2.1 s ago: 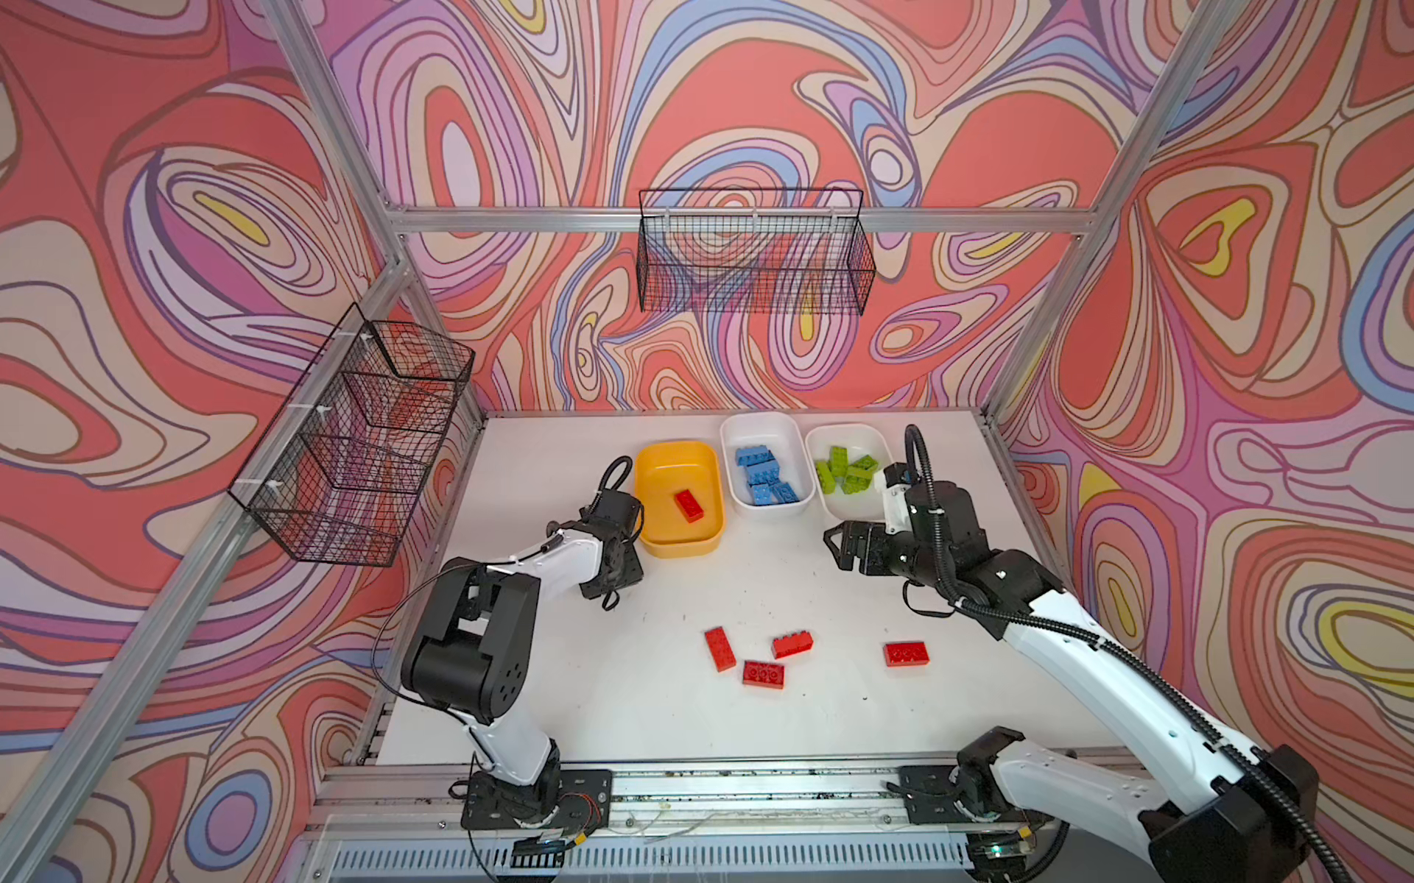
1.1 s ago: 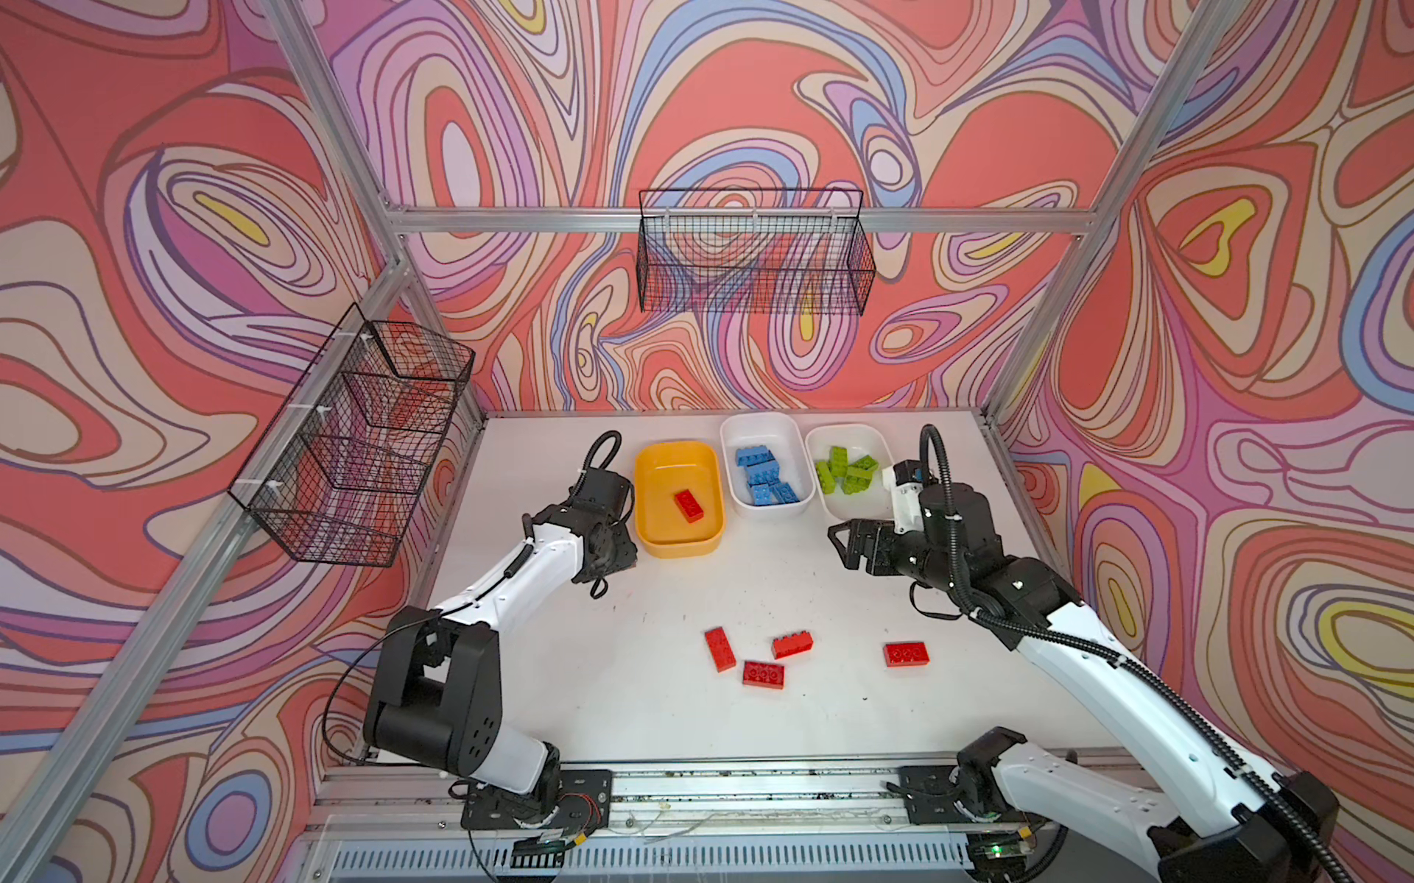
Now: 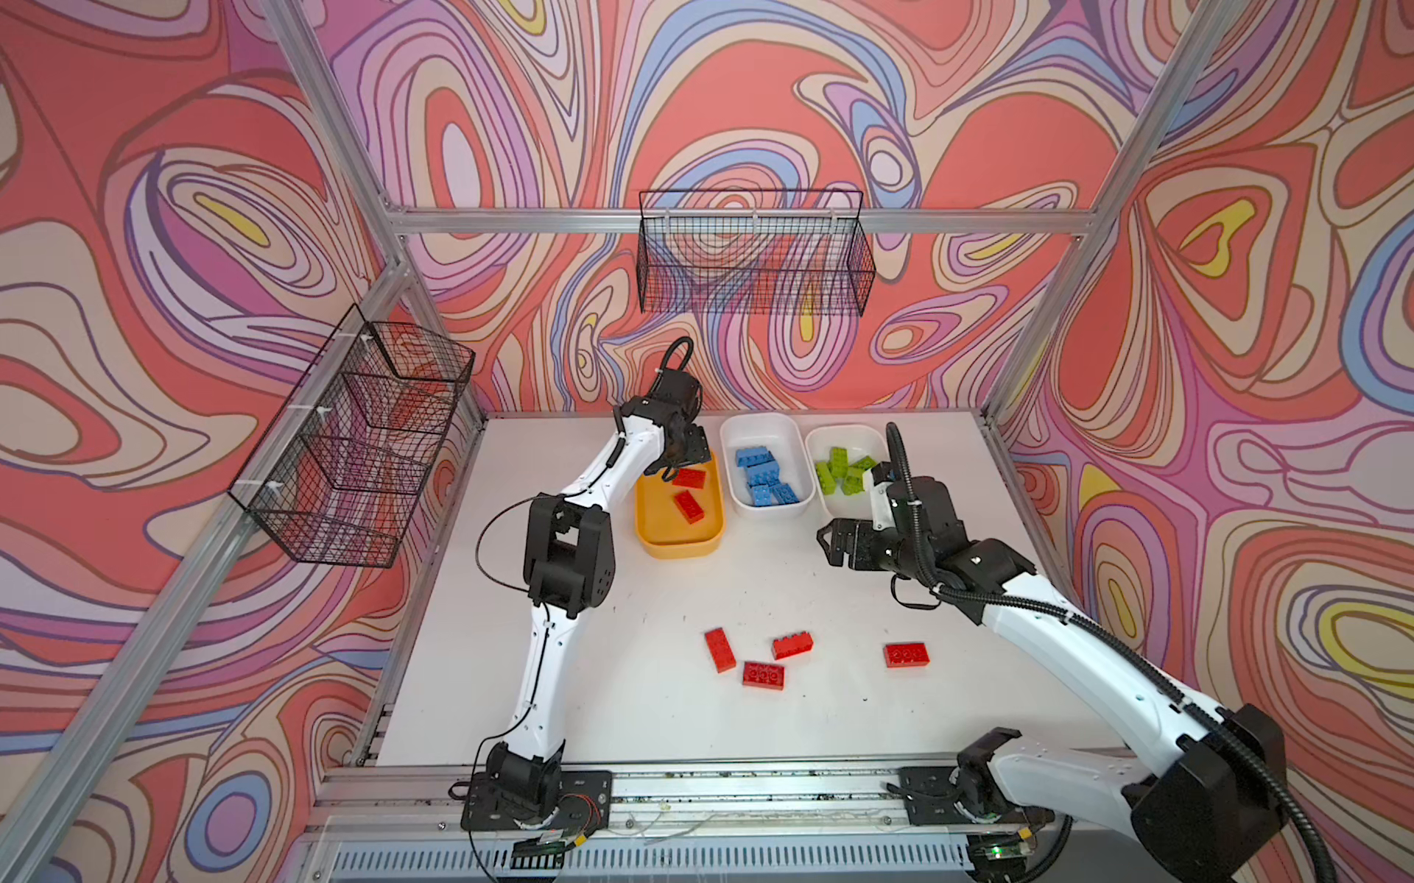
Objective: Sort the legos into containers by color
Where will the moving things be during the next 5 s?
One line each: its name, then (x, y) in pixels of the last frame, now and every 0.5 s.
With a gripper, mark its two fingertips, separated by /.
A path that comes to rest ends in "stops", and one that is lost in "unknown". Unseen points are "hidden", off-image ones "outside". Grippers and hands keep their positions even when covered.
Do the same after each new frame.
red lego brick: (720, 647) (720, 647) (720, 647) hidden hidden hidden (696, 611) (689, 542) (668, 504) (656, 497) (654, 497)
left gripper: (676, 472)/(709, 459) (687, 545)/(709, 525) (711, 624)/(738, 607) (717, 659)/(743, 646) (714, 662)/(735, 653) (711, 661)/(731, 652) (699, 637)/(720, 630) (680, 554)/(702, 546) (661, 507)/(689, 497) (661, 538)/(685, 518) (668, 607)/(683, 575)
right gripper: (820, 532)/(833, 565) (822, 530)/(837, 563) (835, 546)/(852, 582) (840, 558)/(858, 597) (843, 563)/(863, 604) (841, 563)/(861, 605) (840, 558)/(858, 599) (836, 542)/(854, 582) (832, 540)/(847, 578) (808, 572)/(820, 607) (776, 618)/(787, 649)

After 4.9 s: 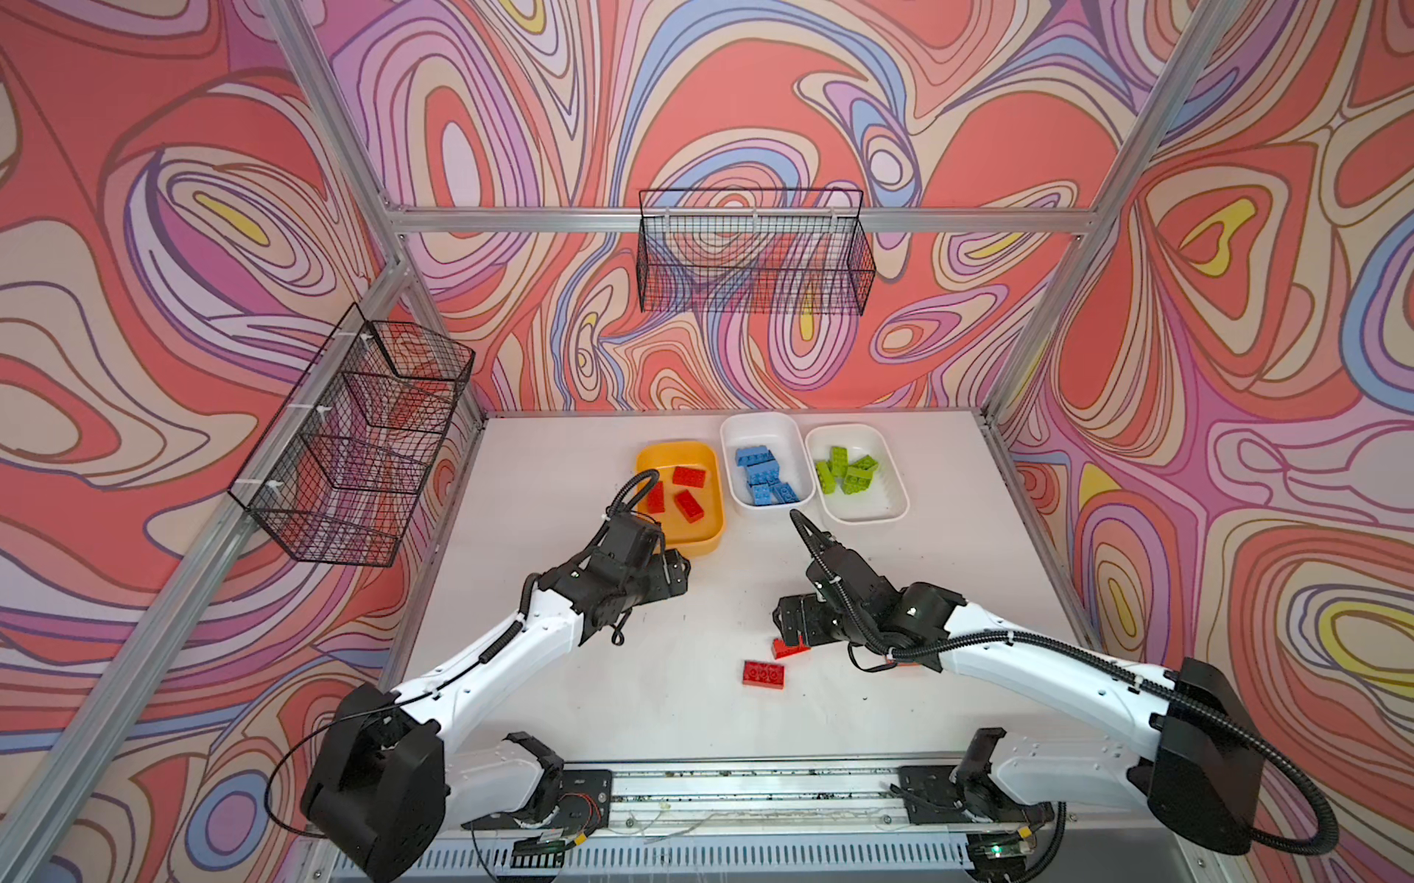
red lego brick: (791, 642) hidden hidden hidden hidden hidden (665, 521) stops
left gripper: (669, 596)/(685, 565) (663, 651)/(674, 616) (661, 649)/(672, 611) (654, 649)/(667, 611) (650, 651)/(661, 611) (650, 642)/(658, 603) (681, 668)/(695, 628) (728, 685)/(750, 659) (763, 694)/(791, 681) stops
right gripper: (778, 614)/(789, 645) (771, 634)/(780, 664) (771, 638)/(780, 660) (747, 614)/(753, 636) (678, 514)/(685, 536) (645, 499)/(654, 528) (716, 519)/(723, 551) (793, 547)/(799, 583) (844, 570)/(849, 608) stops

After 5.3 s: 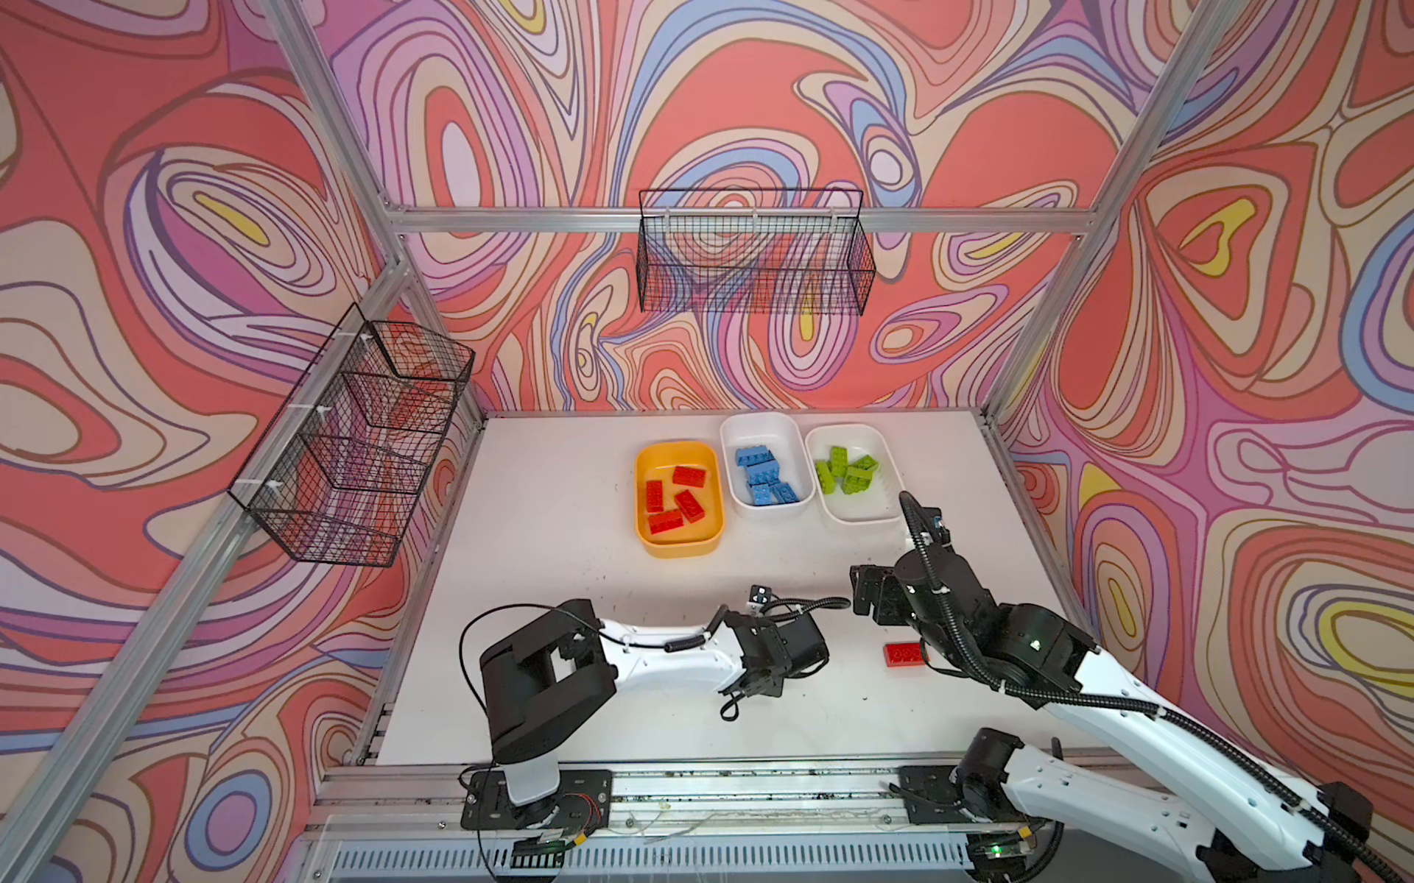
left gripper: (758, 691)/(780, 680) (733, 650)/(756, 641) (698, 574)/(720, 565) (673, 513)/(699, 503) (674, 502)/(704, 487) (684, 541)/(703, 508) (683, 593)/(698, 556) (672, 611)/(687, 568) (661, 620)/(677, 573) (654, 629)/(671, 581) (650, 636)/(667, 589)
right gripper: (853, 572)/(857, 611) (850, 565)/(853, 607) (839, 557)/(840, 598) (829, 549)/(829, 587) (844, 549)/(842, 584) (866, 594)/(861, 626) (874, 606)/(868, 634) (871, 610)/(864, 638) (859, 626)/(852, 653) (846, 639)/(840, 664) (820, 607)/(816, 629)

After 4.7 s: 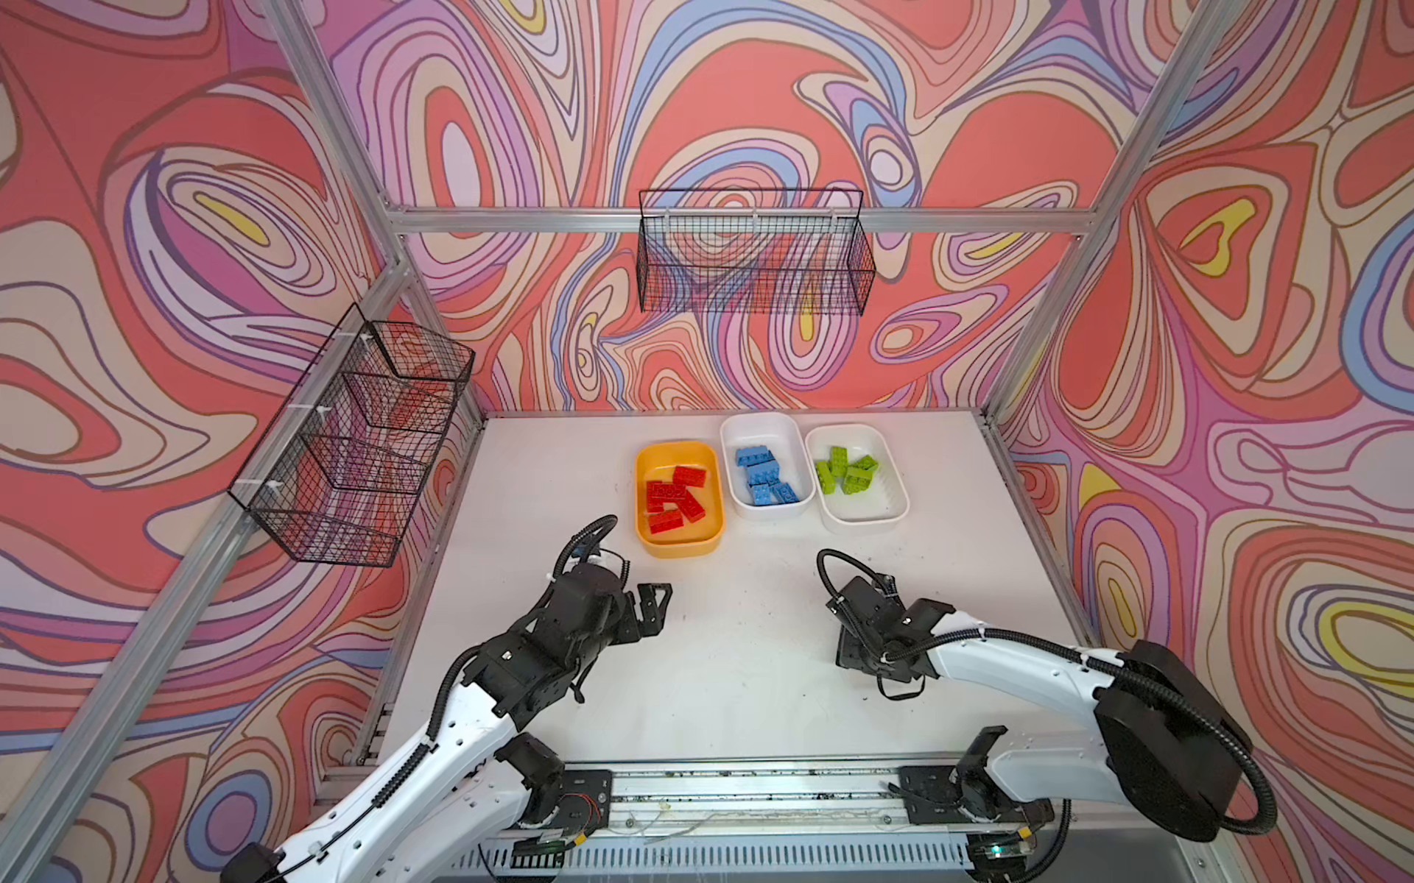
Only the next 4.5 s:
left gripper: (652, 634)/(669, 585) (650, 638)/(665, 592) (645, 629)/(656, 585) (634, 625)/(643, 581) (614, 595)/(634, 566) (589, 559)/(619, 547) (573, 543)/(602, 536) stops
right gripper: (844, 642)/(840, 664) (804, 583)/(800, 605) (694, 479)/(694, 503) (661, 483)/(665, 514) (705, 489)/(713, 522) (827, 517)/(827, 550) (899, 513)/(888, 544) stops

